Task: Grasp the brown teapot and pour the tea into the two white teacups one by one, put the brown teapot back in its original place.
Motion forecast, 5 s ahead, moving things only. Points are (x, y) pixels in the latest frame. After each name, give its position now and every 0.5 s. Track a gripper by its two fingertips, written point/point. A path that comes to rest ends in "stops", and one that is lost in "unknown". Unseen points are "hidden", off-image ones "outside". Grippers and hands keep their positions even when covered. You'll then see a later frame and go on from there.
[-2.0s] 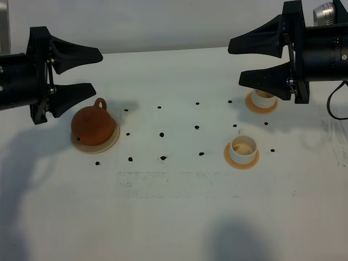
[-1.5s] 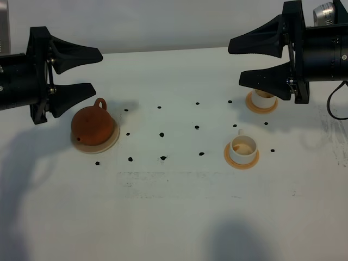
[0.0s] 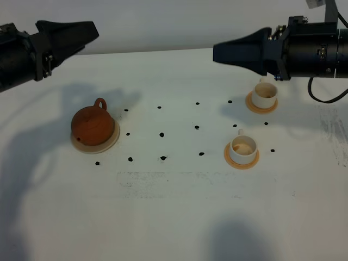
left gripper: (87, 32)/(97, 30) (74, 16)/(94, 23) (67, 26)/(91, 47) (47, 46)/(75, 60) (35, 53)/(61, 63) (33, 74)/(53, 75) (37, 68)/(54, 65) (40, 67)/(56, 62) (45, 75)/(59, 69) (50, 76)/(64, 71) (77, 76)/(89, 70)
right gripper: (214, 52)/(217, 56) (217, 49)/(224, 48) (251, 26)/(272, 15) (301, 35)/(327, 23) outside outside outside outside outside outside outside

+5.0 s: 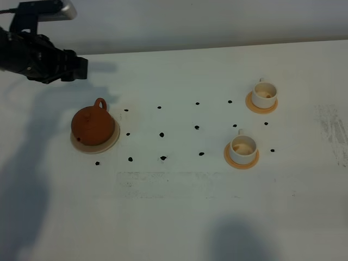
left gripper: (75, 75)/(87, 70) (102, 85)/(108, 71) (101, 95)/(110, 82) (103, 97)/(113, 83) (105, 101)/(114, 88) (100, 101)/(110, 89) (96, 101)/(107, 90) (93, 101)/(105, 91) (90, 103)/(102, 92) (85, 105)/(98, 95) (81, 107)/(95, 98)

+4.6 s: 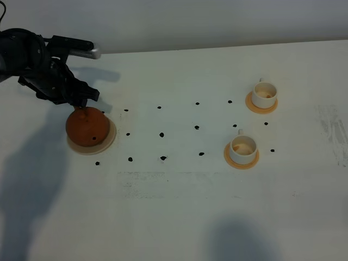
left gripper: (83, 106)/(97, 96) (80, 107)/(95, 98) (76, 107)/(92, 100) (66, 110)/(84, 103) (62, 115)/(80, 107) (59, 119)/(77, 110) (61, 129)/(79, 116) (60, 133)/(79, 120) (61, 138)/(80, 122) (62, 143)/(82, 125) (59, 132)/(75, 116)

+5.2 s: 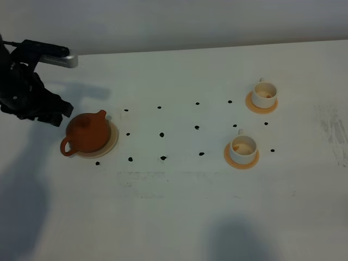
brown teapot: (88, 133) (88, 133) (88, 133) (88, 133) (88, 133) (88, 133) (88, 133) (88, 132) (88, 128) (101, 115) (134, 97)
left gripper: (58, 124)/(71, 111) (59, 138)/(68, 129) (62, 144)/(72, 141) (66, 145)/(76, 145) (67, 143)/(78, 142) (68, 144)/(81, 143) (69, 144)/(82, 144) (69, 143)/(82, 144) (68, 139)/(80, 142) (81, 128)/(90, 133) (113, 110)/(118, 118)

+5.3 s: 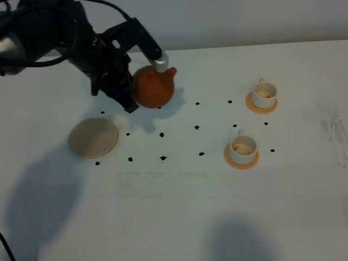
brown teapot: (153, 87) (186, 100) (199, 107) (207, 111) (215, 113) (215, 116) (209, 122) (209, 123) (213, 123) (212, 122) (217, 123)
left gripper: (131, 99)/(133, 110) (164, 106)/(159, 119) (177, 110)/(165, 126) (184, 111)/(168, 130) (192, 111)/(174, 133) (192, 112)/(172, 135) (187, 115)/(164, 138) (187, 115)/(164, 138) (191, 115)/(167, 138) (191, 113)/(165, 137) (195, 113)/(167, 135)

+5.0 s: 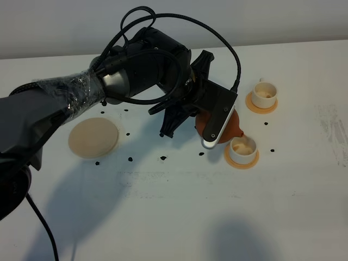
brown teapot: (217, 123) (216, 122) (215, 120) (216, 116) (219, 114) (221, 114) (222, 114) stops
left gripper: (196, 113)/(167, 135) (195, 111)/(166, 133) (194, 110)/(165, 131) (195, 106)/(166, 128) (198, 104)/(168, 126) (200, 104)/(169, 126) (200, 104)/(169, 125) (204, 102)/(171, 123) stops

